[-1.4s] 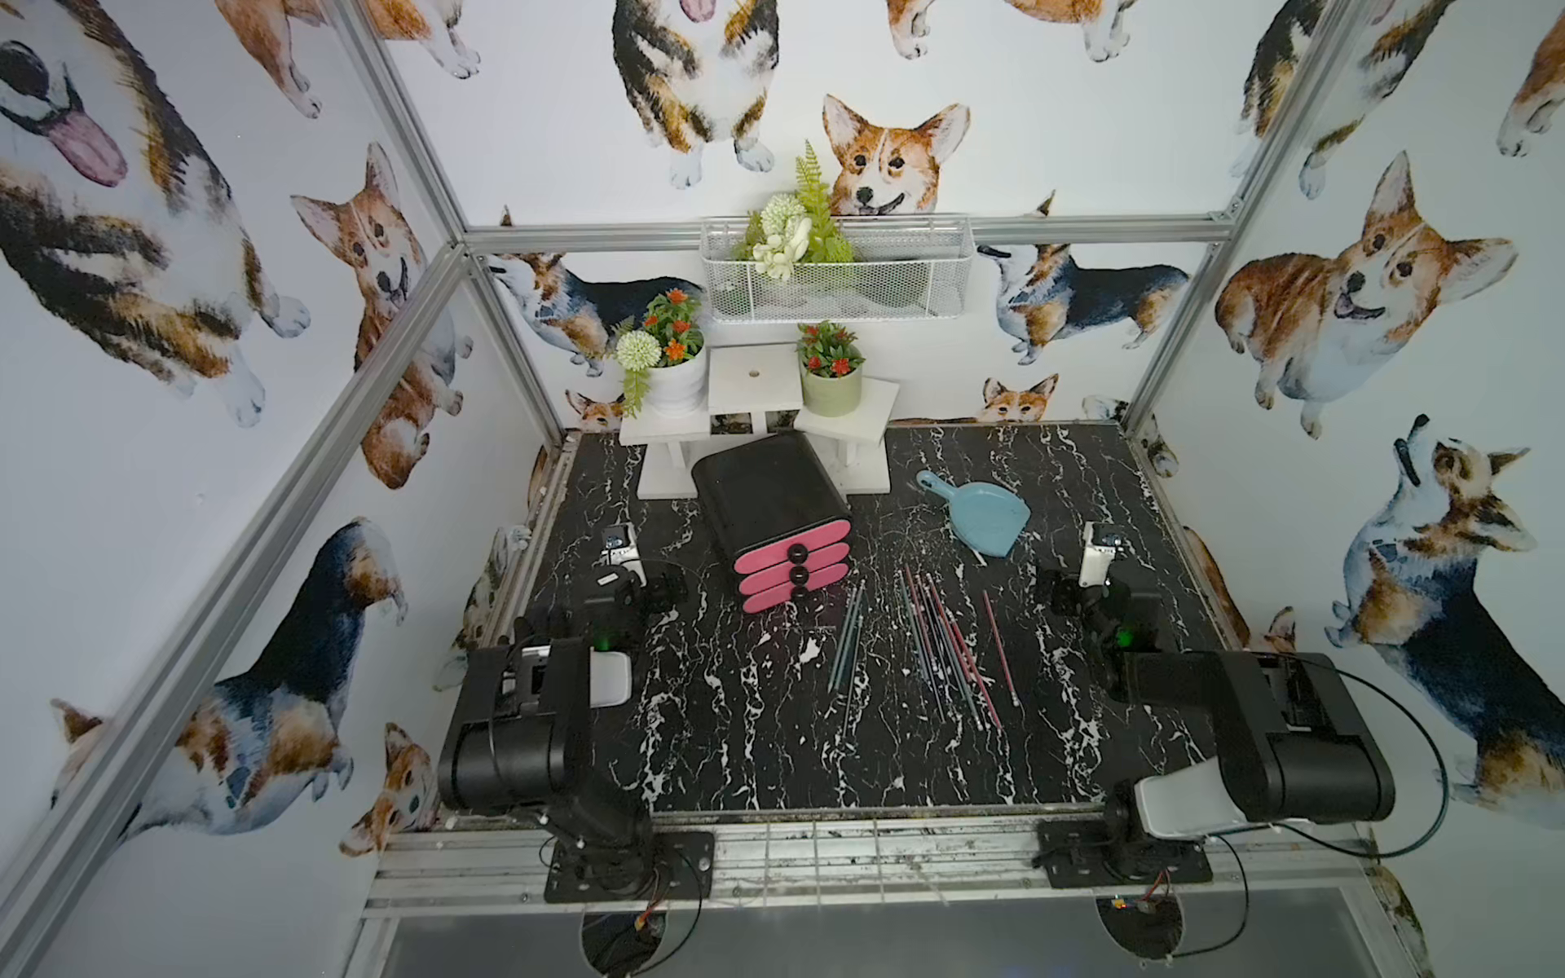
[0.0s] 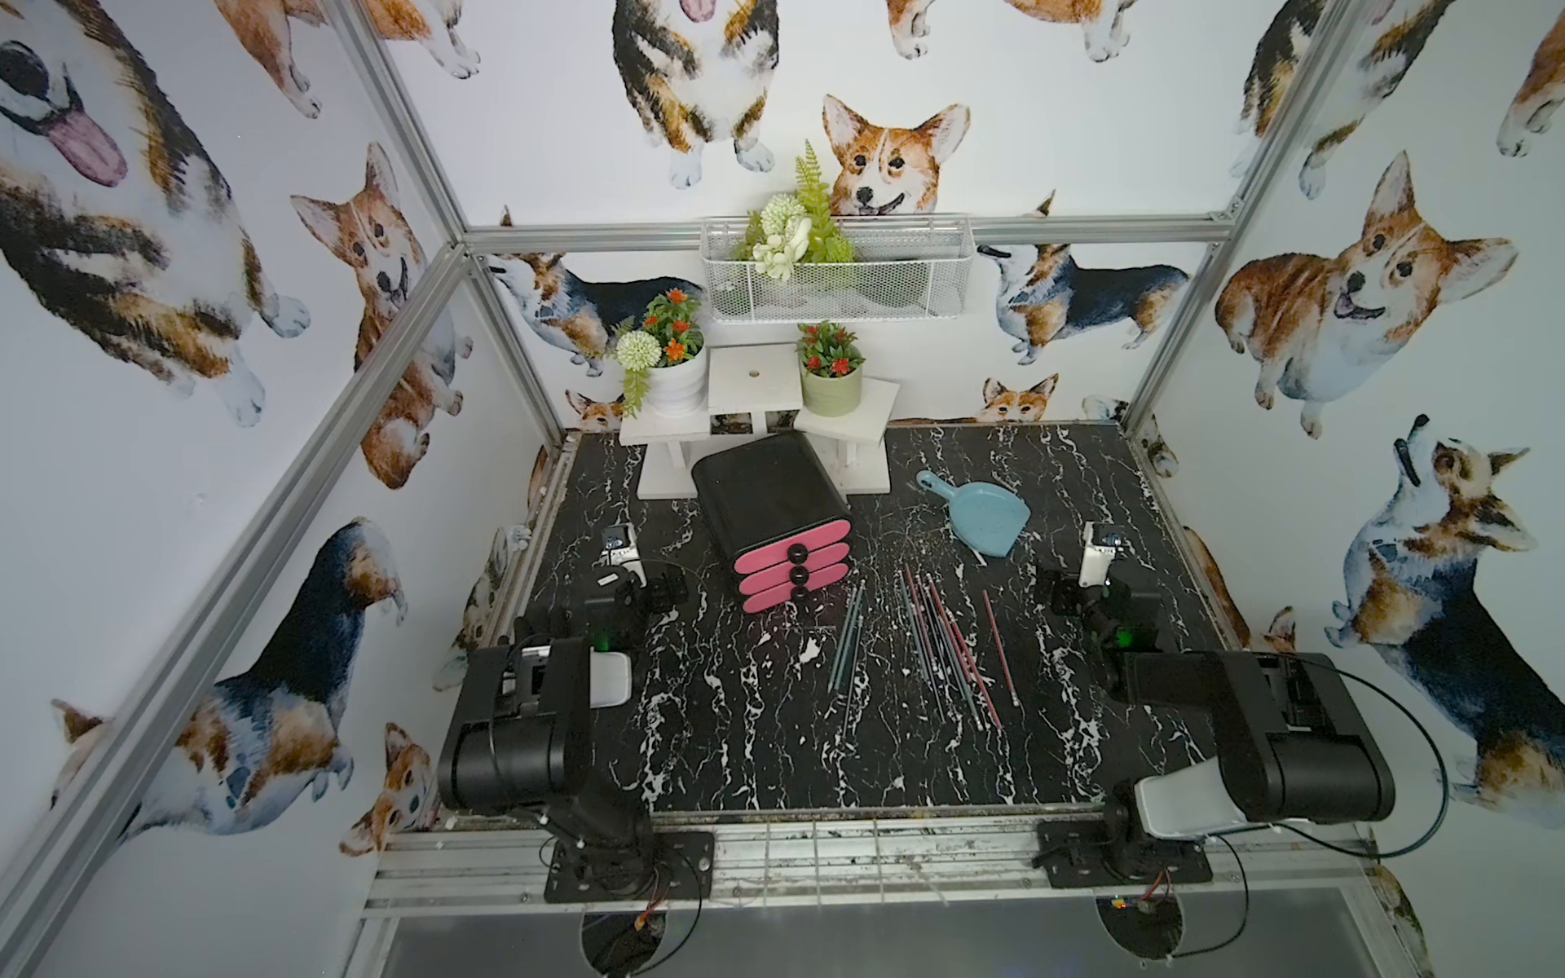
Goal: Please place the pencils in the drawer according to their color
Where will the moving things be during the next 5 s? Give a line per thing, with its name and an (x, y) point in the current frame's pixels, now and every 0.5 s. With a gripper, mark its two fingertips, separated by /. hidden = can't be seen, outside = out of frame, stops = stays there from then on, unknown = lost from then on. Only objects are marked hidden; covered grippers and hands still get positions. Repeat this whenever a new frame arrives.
left gripper: (680, 575)/(687, 592) (668, 572)/(676, 588) (657, 569)/(664, 585) (646, 565)/(653, 579) (653, 555)/(660, 572) stops
right gripper: (1037, 594)/(1042, 575) (1023, 599)/(1027, 578) (1009, 605)/(1012, 582) (973, 616)/(976, 589) (878, 611)/(878, 584) (800, 594)/(797, 570) (796, 585)/(800, 565) (793, 575)/(802, 561) stops

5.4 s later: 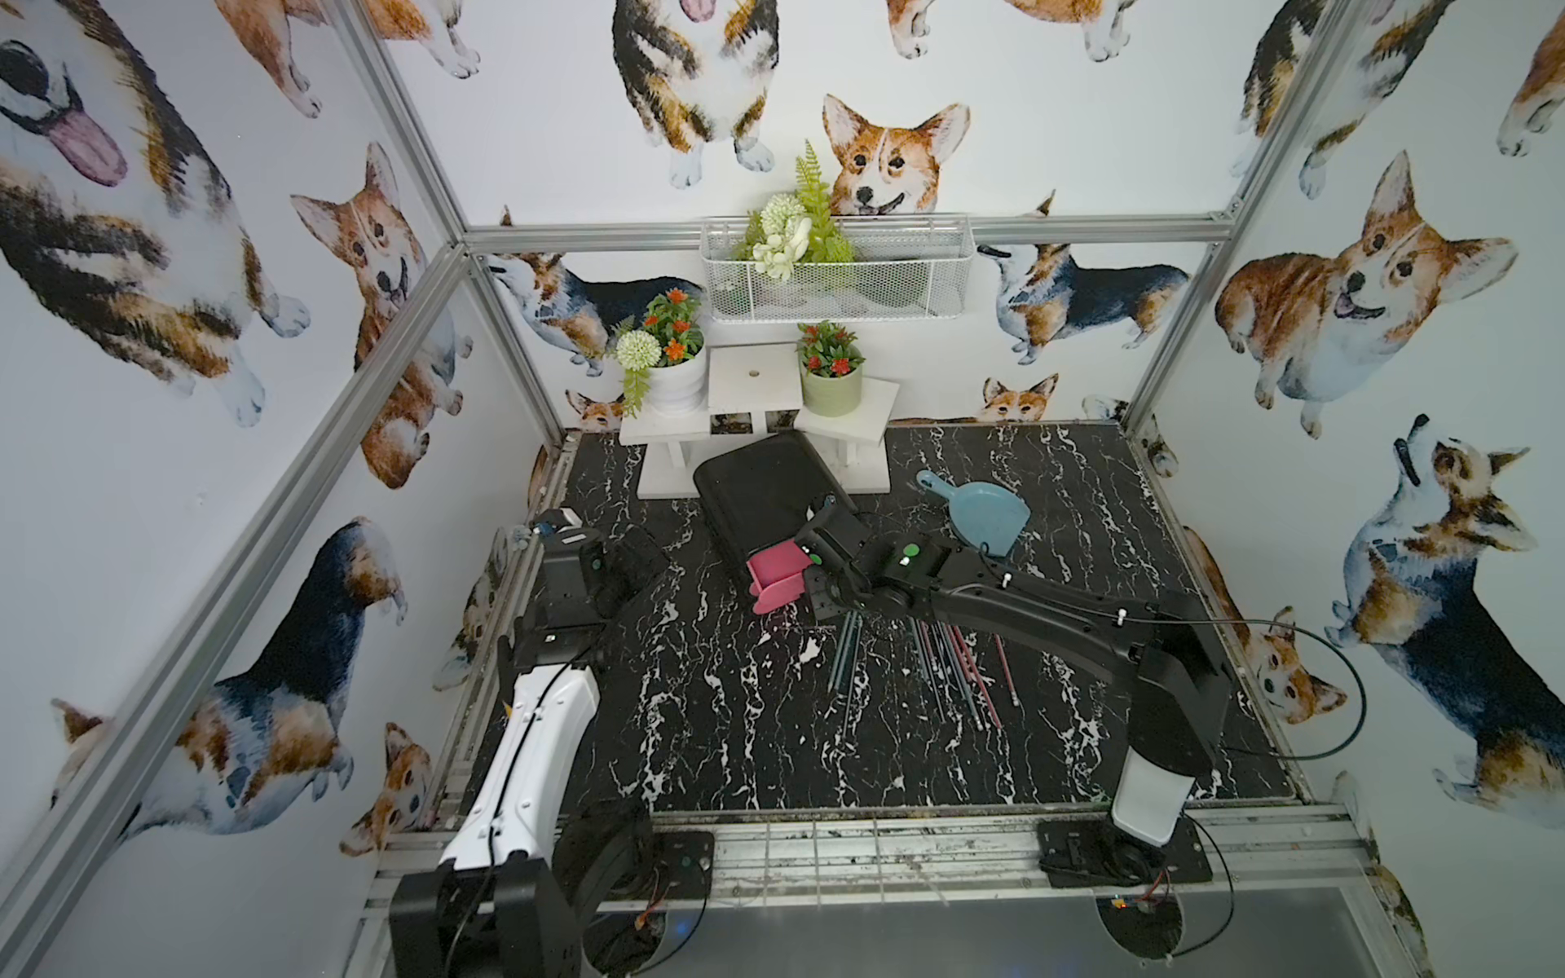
pink drawer with black knob: (787, 526) (805, 548) (809, 557) (815, 564) (818, 569) (813, 561) (797, 535) stops
right gripper: (809, 587)/(822, 579) (826, 606)/(839, 599) (831, 616)/(844, 609) (878, 607)/(880, 588) (917, 620)/(913, 594) (890, 634)/(883, 607) (846, 616)/(839, 589) (866, 616)/(861, 589) (853, 612)/(849, 586) (841, 608)/(836, 583) (829, 604)/(824, 579)

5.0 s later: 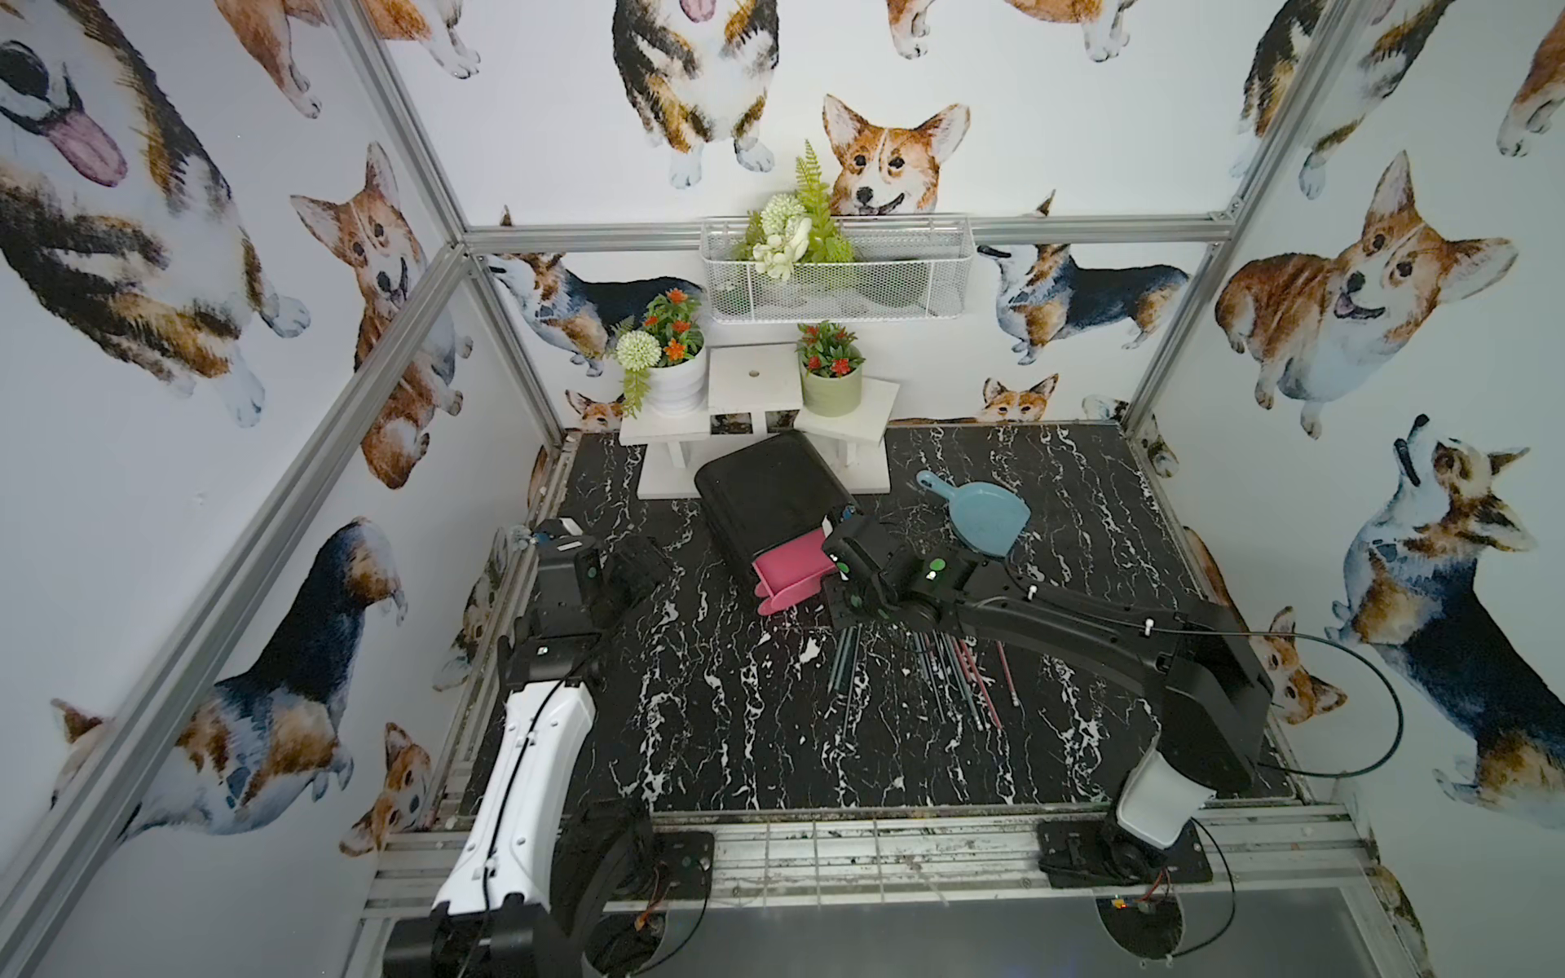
left gripper: (663, 557)/(670, 575) (663, 557)/(670, 575) (663, 557)/(670, 574) (663, 555)/(670, 572) (664, 553)/(672, 570) (667, 552)/(674, 569) (672, 550)/(680, 567) (710, 513)/(720, 535) (730, 489)/(745, 513) stops
right gripper: (829, 604)/(824, 579) (830, 603)/(825, 578) (830, 600)/(825, 576) (824, 593)/(819, 571) (821, 588)/(818, 566) (820, 582)/(818, 560) (822, 577)/(821, 555) (810, 570)/(818, 553) (801, 562)/(815, 551) (802, 562)/(814, 554) (811, 575)/(823, 567)

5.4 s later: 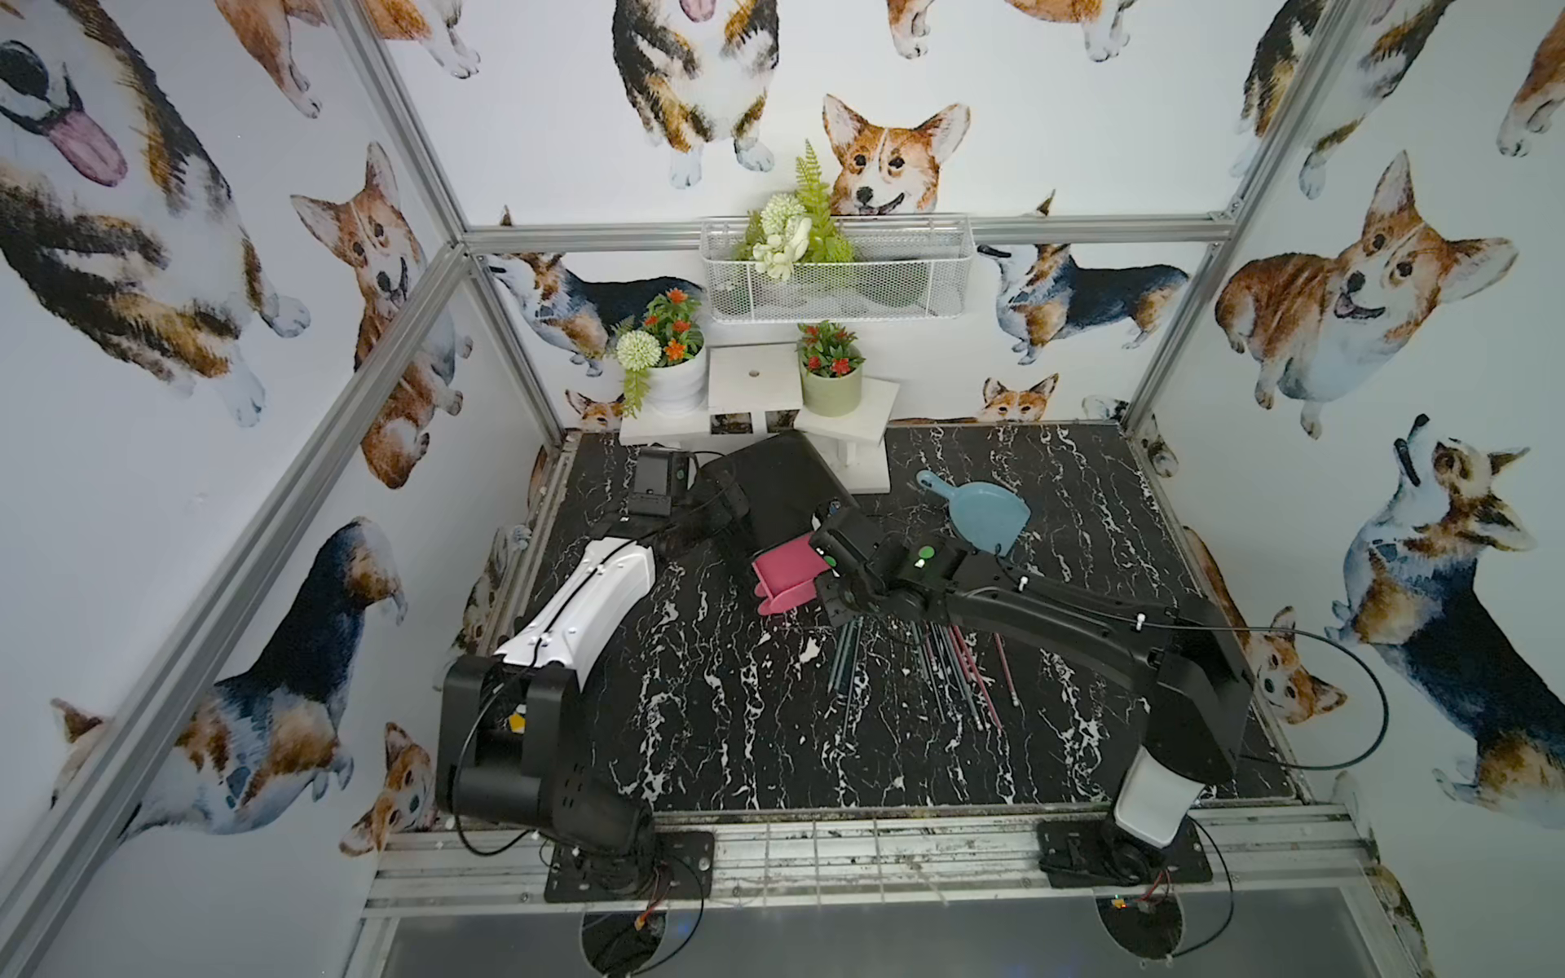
red pencil: (1000, 648) (1000, 648) (1000, 648) (1000, 648) (1000, 648) (1000, 648) (999, 640) (977, 614) (924, 585) (868, 586) (838, 582)
right gripper: (819, 587)/(831, 579) (824, 595)/(836, 587) (847, 604)/(852, 587) (935, 622)/(939, 600) (1011, 645)/(1025, 633) (994, 664)/(1015, 658) (993, 655)/(1008, 651) (977, 632)/(985, 628) (927, 611)/(931, 605) (873, 609)/(876, 603) (839, 598)/(842, 591)

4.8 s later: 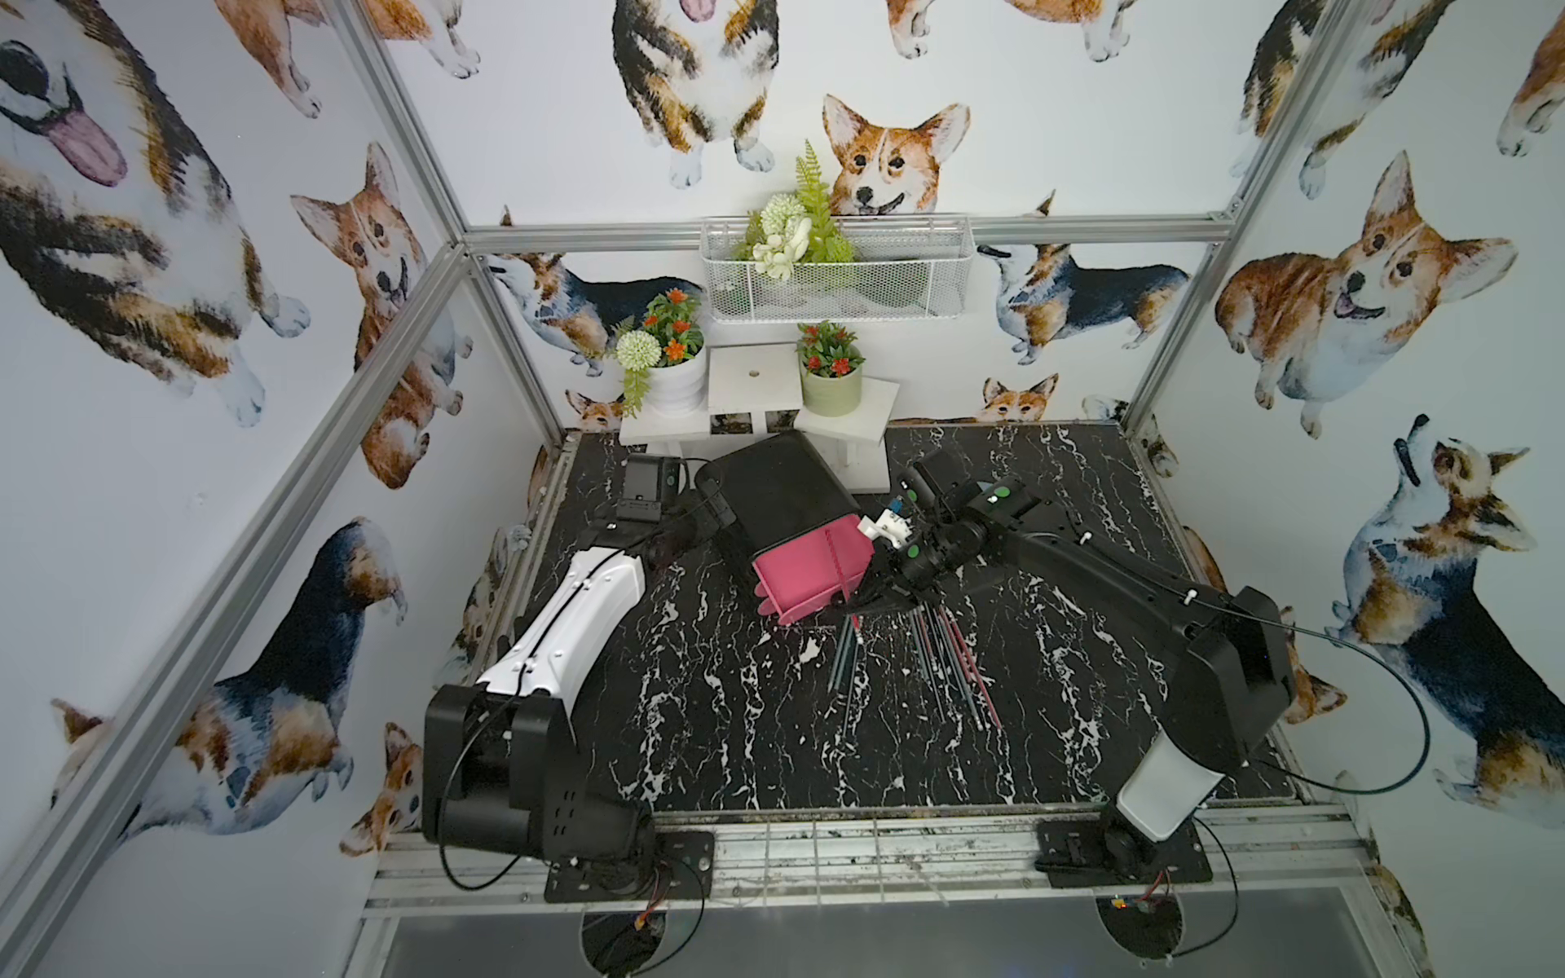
red pencil: (844, 587) (832, 575) (821, 565) stops
red pencil: (966, 658) (966, 658) (966, 658) (966, 658) (966, 658) (966, 658) (966, 658) (966, 658) (970, 665) (981, 661) (970, 599)
right gripper: (846, 606)/(849, 599) (832, 589)/(835, 582) (820, 570)/(823, 563) (816, 559)/(823, 551) (846, 553)/(854, 543) (888, 566)/(896, 554) (973, 657)/(984, 647) (969, 681)/(988, 676) (966, 684)/(983, 680) (978, 674)/(988, 672) (965, 619)/(974, 617)

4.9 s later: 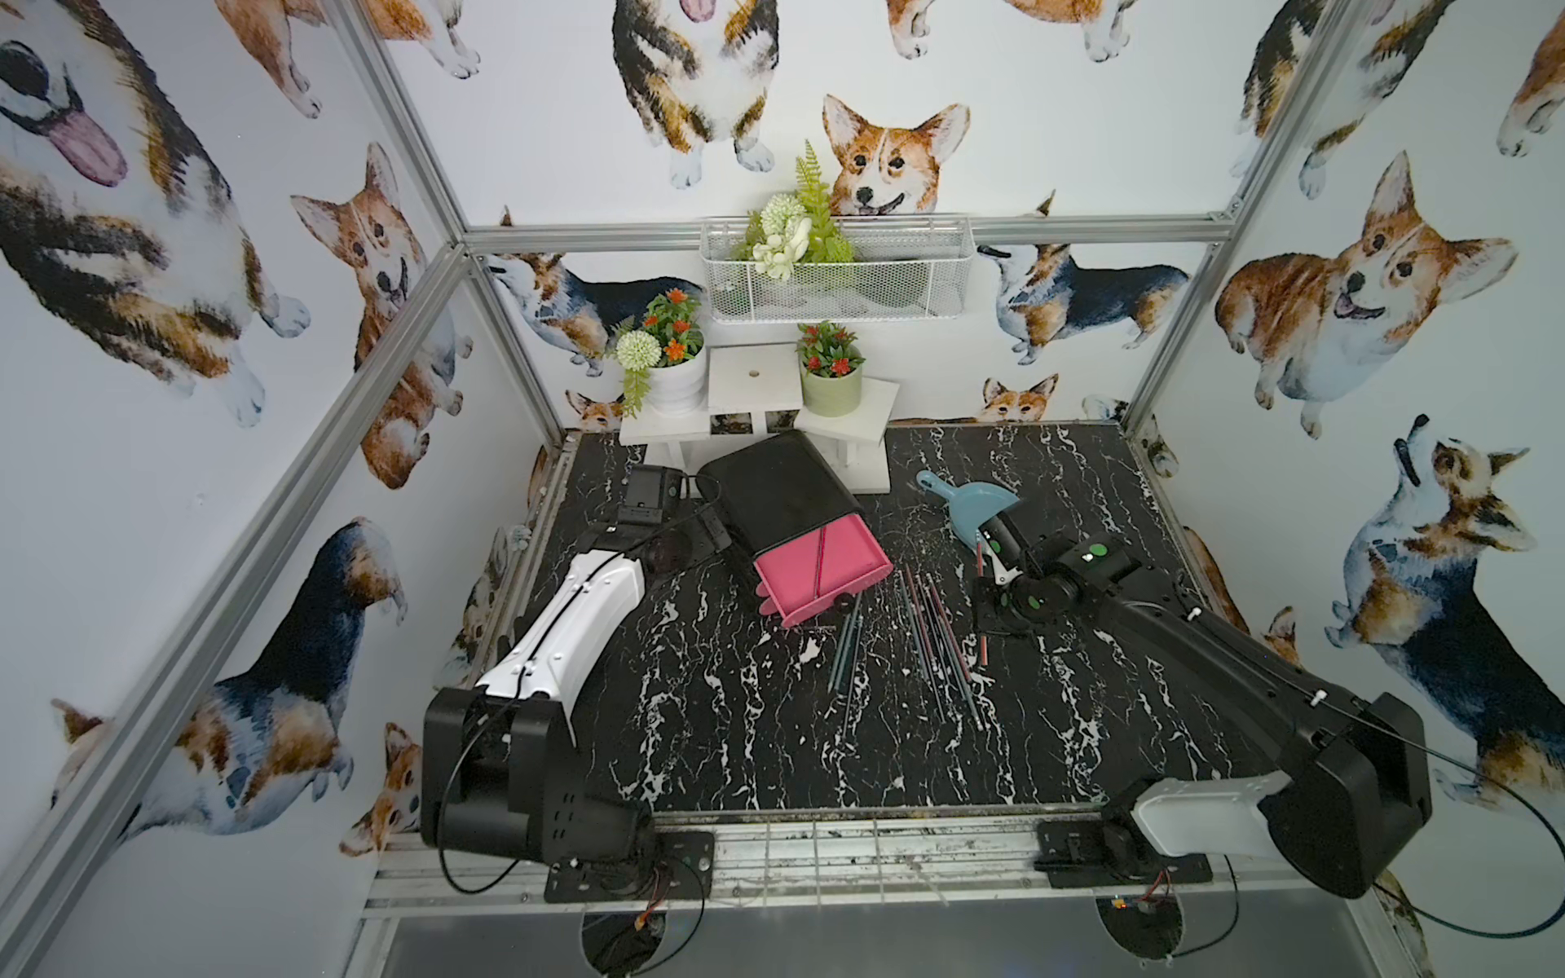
red pencil: (981, 604) (904, 573) (851, 568) (839, 575) (827, 581) (811, 587) (804, 588) (801, 582) stops
left gripper: (714, 518)/(729, 543) (713, 516)/(728, 540) (712, 504)/(727, 529) (716, 496)/(731, 521) stops
right gripper: (976, 623)/(985, 621) (899, 596)/(906, 590) (846, 583)/(851, 576) (834, 588)/(839, 581) (822, 593)/(827, 586) (814, 594)/(819, 587) (810, 591)/(815, 584) (808, 580)/(814, 572) (806, 564)/(813, 553) (807, 552)/(816, 539) (881, 578)/(891, 565)

